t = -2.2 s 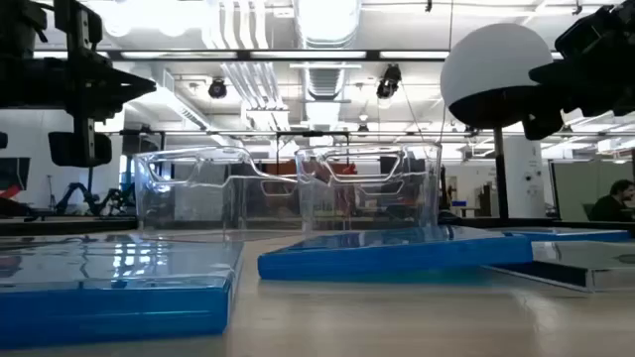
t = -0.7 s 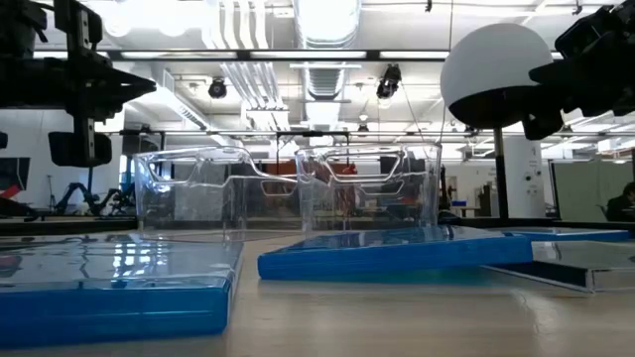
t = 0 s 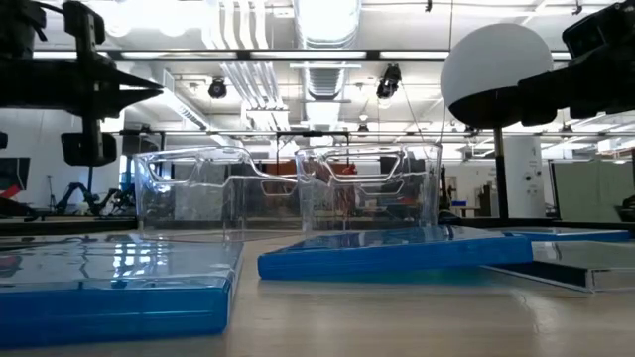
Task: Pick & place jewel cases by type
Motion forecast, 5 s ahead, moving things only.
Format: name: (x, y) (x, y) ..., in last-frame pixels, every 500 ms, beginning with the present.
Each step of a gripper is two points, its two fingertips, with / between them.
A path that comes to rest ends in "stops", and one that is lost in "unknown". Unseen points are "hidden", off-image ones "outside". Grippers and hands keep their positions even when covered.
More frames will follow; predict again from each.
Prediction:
blue plastic disc case: (394, 251) (394, 251) (394, 251) (394, 251) (394, 251) (391, 251) (391, 251) (352, 206) (370, 178) (387, 143) (376, 149)
blue plastic disc case: (99, 279) (99, 279) (99, 279) (99, 279) (99, 279) (99, 279) (99, 279) (79, 281) stops
clear CD jewel case with black tray: (568, 263) (568, 263) (568, 263) (567, 262) (564, 261) (546, 255) stops
clear plastic bin with handles: (368, 193) (368, 193) (368, 193) (368, 193) (368, 193) (368, 193) (368, 193) (351, 194) stops
robot's left gripper: (158, 100)/(158, 100) (164, 99)/(164, 99) (131, 94)/(131, 94) (110, 124)/(110, 124) (156, 153)/(153, 129) (260, 193)/(263, 180) (273, 229)/(277, 220) (286, 231)/(289, 222) (286, 231)/(289, 224) (219, 124)/(215, 109) (198, 63)/(198, 43)
robot's right gripper: (517, 90)/(498, 99) outside/(503, 7) (554, 98)/(576, 136) (577, 176)/(618, 218) (487, 189)/(521, 240) (458, 146)/(489, 193) (407, 212)/(441, 246) (347, 150)/(377, 198) (360, 151)/(379, 176) (401, 18)/(403, 21) (379, 126)/(386, 134)

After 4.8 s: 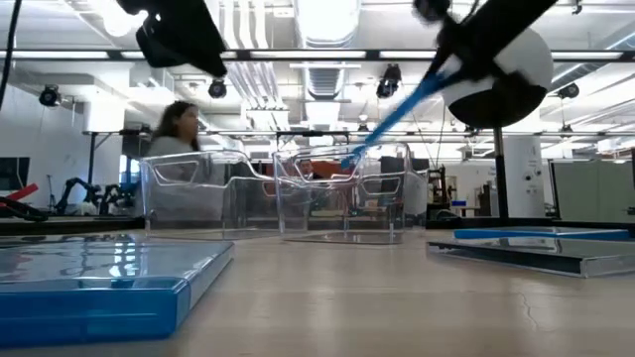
blue plastic disc case: (397, 116) (345, 198) (347, 234) stops
blue plastic disc case: (77, 281) (77, 281) (77, 281) (89, 281) (124, 196) (259, 110) (365, 58) (357, 141) (349, 223) stops
clear CD jewel case with black tray: hidden hidden hidden hidden (58, 245) (58, 245) (58, 245) (58, 245) (58, 245) (58, 245) (44, 264)
robot's left gripper: (220, 61)/(220, 41) (139, 89)/(135, 72) outside outside outside (94, 241)/(85, 221) (136, 131)/(134, 102) (103, 143)/(104, 121) (46, 171)/(59, 168) (52, 222)/(64, 224) (29, 251)/(50, 249)
robot's right gripper: (413, 97)/(416, 100) (375, 141)/(396, 161) (344, 100)/(377, 146) (191, 209)/(276, 271) (98, 115)/(182, 220) (203, 118)/(213, 130) (365, 89)/(370, 94) (373, 131)/(403, 157) (403, 102)/(444, 145) (180, 96)/(234, 163) (204, 131)/(262, 187)

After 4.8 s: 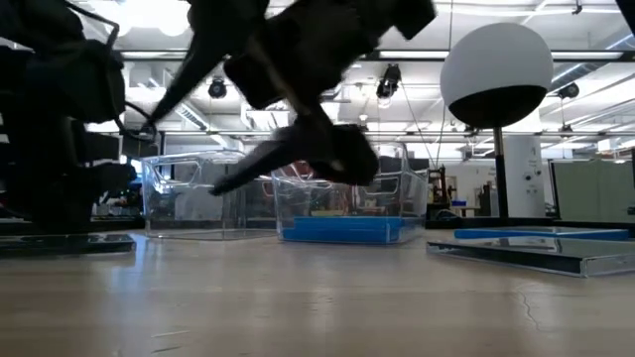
clear CD jewel case with black tray: (58, 245) (25, 292) (21, 295) (209, 262) (258, 254) (246, 256) (193, 221) (164, 217) (164, 250) (164, 271) (164, 271)
robot's left gripper: (46, 249)/(65, 250) outside outside (178, 194)/(193, 167) (99, 254)/(127, 238) (145, 284)/(173, 269) (58, 342)/(83, 331) outside/(44, 355) outside outside outside
robot's right gripper: (158, 121)/(216, 181) (218, 146)/(282, 211) (271, 169)/(305, 225) (436, 179)/(452, 208) (342, 210)/(370, 238) (318, 242)/(356, 269) (263, 90)/(302, 147) (178, 31)/(217, 103) (223, 30)/(268, 102) (347, 162)/(398, 201) (297, 230)/(354, 270)

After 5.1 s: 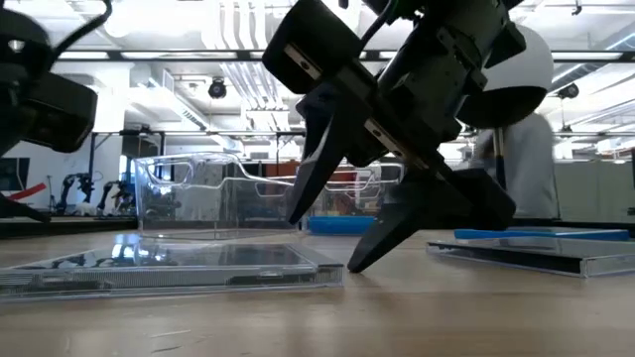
clear CD jewel case with black tray: (164, 271) (144, 271) (137, 192) (158, 203) (143, 159) (147, 66) (211, 137) (222, 176) (220, 207) (218, 231) (218, 231)
robot's left gripper: outside outside outside outside (10, 339)/(17, 326) outside (70, 139)/(82, 115) (82, 139)/(94, 114) (102, 147)/(115, 125) (129, 188)/(140, 162) (160, 177)/(161, 173)
robot's right gripper: (296, 230)/(353, 270) (263, 270)/(325, 318) (213, 57)/(245, 117) (184, 75)/(219, 140) (199, 106)/(206, 119) (250, 27)/(252, 31) (272, 123)/(273, 125) (253, 151)/(260, 159) (305, 129)/(320, 135) (527, 168)/(551, 168) (601, 214)/(601, 214)

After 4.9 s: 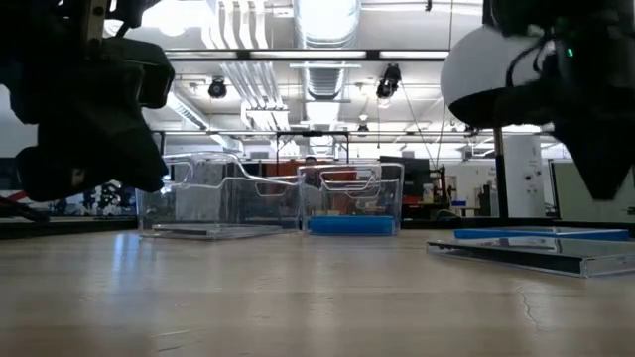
clear CD jewel case with black tray: (546, 255) (538, 257) (391, 284) (273, 305) (288, 292) (283, 272) (238, 260) (244, 260) (252, 260) (252, 260) (264, 259)
robot's left gripper: (158, 176)/(161, 168) (162, 183)/(162, 183) (141, 227)/(141, 226) outside outside (133, 259)/(133, 258) (125, 237)/(125, 237) (114, 280)/(115, 280) (127, 252)/(153, 226) (140, 258)/(167, 230) (184, 252)/(210, 223)
robot's right gripper: (606, 201)/(606, 201) (595, 250)/(595, 250) (437, 222)/(438, 222) (630, 172)/(630, 172) outside (530, 249)/(530, 249) (394, 223)/(394, 224) (372, 231)/(372, 231) (389, 236)/(389, 236) (399, 269)/(399, 269) (397, 270)/(397, 270)

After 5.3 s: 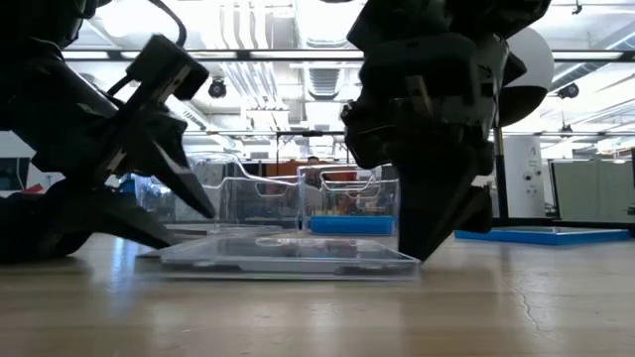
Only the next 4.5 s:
clear CD jewel case with black tray: (282, 257) (357, 201) (365, 194) (359, 186) (334, 190) (325, 205) (316, 190) (259, 71) (242, 82) (234, 125)
robot's left gripper: (199, 237)/(222, 205) (230, 141)/(246, 96) (251, 108)/(262, 60) (255, 121)/(263, 76) (267, 119)/(278, 75) (237, 150)/(248, 122) (243, 137)/(244, 135) (219, 51)/(219, 49) (213, 64)/(213, 63) (213, 103)/(213, 102)
robot's right gripper: (423, 283)/(423, 283) (486, 301)/(486, 301) (501, 295)/(501, 295) (514, 282)/(514, 282) (461, 253)/(461, 253) (461, 252)/(461, 252) (457, 201)/(457, 201) (464, 103)/(464, 103) (452, 103)/(452, 103) (454, 114)/(454, 114)

